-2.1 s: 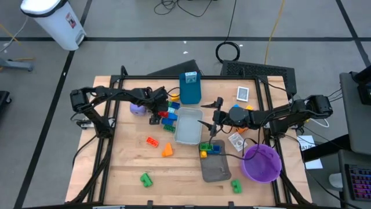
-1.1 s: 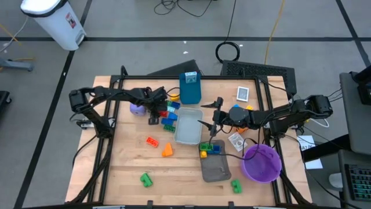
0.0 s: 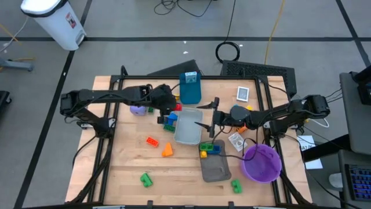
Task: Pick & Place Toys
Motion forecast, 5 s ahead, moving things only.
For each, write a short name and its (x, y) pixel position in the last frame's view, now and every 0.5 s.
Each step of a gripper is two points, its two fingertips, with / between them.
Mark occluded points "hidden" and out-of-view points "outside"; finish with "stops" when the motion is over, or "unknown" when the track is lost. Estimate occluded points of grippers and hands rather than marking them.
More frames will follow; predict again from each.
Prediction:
red toy block: (176, 107) (180, 111) (181, 112) (182, 112) (182, 111) (183, 109) (197, 109) (210, 130) (211, 154) (210, 160) (208, 163)
robot's left gripper: (175, 104)/(175, 110) (178, 108)/(177, 114) (179, 108)/(179, 114) (179, 108)/(179, 114) (180, 107)/(179, 114) (179, 102)/(179, 112) (168, 90)/(169, 101) (169, 102)/(171, 112) (177, 115)/(178, 124) (179, 122)/(179, 132) (179, 129)/(179, 139)
robot's right gripper: (194, 122)/(196, 108) (181, 121)/(183, 107) (181, 117)/(183, 104) (181, 115)/(183, 106) (182, 113)/(183, 108) (182, 113)/(183, 108) (198, 111)/(199, 105) (214, 135)/(214, 129) (213, 160)/(212, 154) (211, 166)/(211, 161) (210, 166)/(210, 159)

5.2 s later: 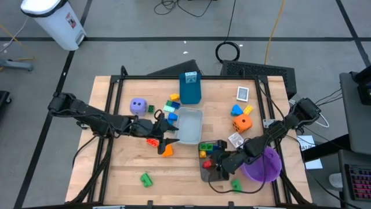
robot's left gripper: (179, 130)/(180, 140) (177, 126)/(178, 136) (159, 112)/(163, 120) (145, 97)/(151, 102) (134, 94)/(142, 98) (136, 91)/(144, 94) (123, 90)/(136, 93) (123, 91)/(138, 94) (127, 98)/(141, 101) (128, 103)/(142, 105) (133, 103)/(146, 105)
robot's right gripper: (210, 166)/(210, 158) (211, 161)/(210, 152) (202, 140)/(203, 131) (202, 127)/(204, 119) (202, 126)/(204, 118) (202, 126)/(204, 118) (200, 132)/(202, 124) (201, 135)/(202, 128) stops

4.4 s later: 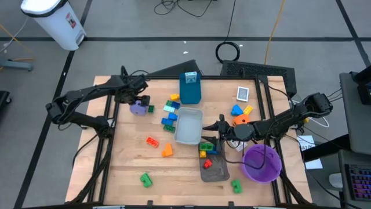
robot's left gripper: (129, 103)/(142, 105) (133, 103)/(146, 105) (134, 103)/(147, 106) (135, 101)/(147, 105) (135, 102)/(147, 107) (133, 101)/(145, 106) (132, 99)/(144, 105) (132, 99)/(143, 104) (133, 99)/(143, 104) (137, 94)/(146, 98) (138, 98)/(144, 101)

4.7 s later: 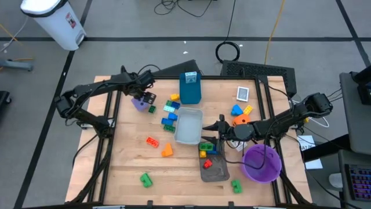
purple foam die: (141, 102) (140, 104) (139, 107) (138, 108) (136, 108) (134, 105) stops
robot's left gripper: (137, 95)/(145, 99) (137, 100)/(144, 103) (136, 104)/(142, 109) (136, 104)/(142, 110) (133, 101)/(140, 108) (130, 97)/(138, 104) (127, 94)/(138, 98) (123, 100)/(135, 101) (123, 97)/(134, 98) (120, 103)/(134, 102) (124, 101)/(138, 100)

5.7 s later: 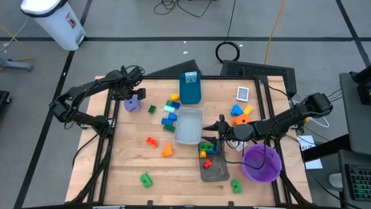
purple foam die: (132, 103) (130, 103) (130, 102) (130, 102) (129, 103) (129, 103) (133, 104) (145, 105) (151, 106) stops
small dark green brick: (152, 109) (152, 109) (152, 109) (152, 109) (152, 109) (152, 109) (152, 109) (154, 110) (158, 112) (160, 113) (161, 114)
robot's left gripper: (124, 100)/(138, 99) (122, 101)/(136, 100) (121, 100)/(135, 100) (121, 101)/(135, 102) (122, 102)/(133, 104) (123, 103)/(134, 105) (127, 101)/(137, 103) (141, 99)/(150, 101) (151, 101)/(154, 102) (147, 101)/(154, 104) (143, 102)/(149, 105)

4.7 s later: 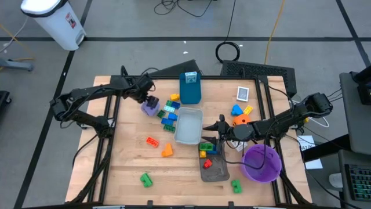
robot's left gripper: (144, 101)/(152, 104) (143, 103)/(147, 105) (142, 100)/(149, 104) (147, 100)/(153, 104) (148, 101)/(154, 107) (154, 93)/(162, 98) (164, 89)/(172, 92) (167, 94)/(175, 95) (168, 93)/(176, 94) stops

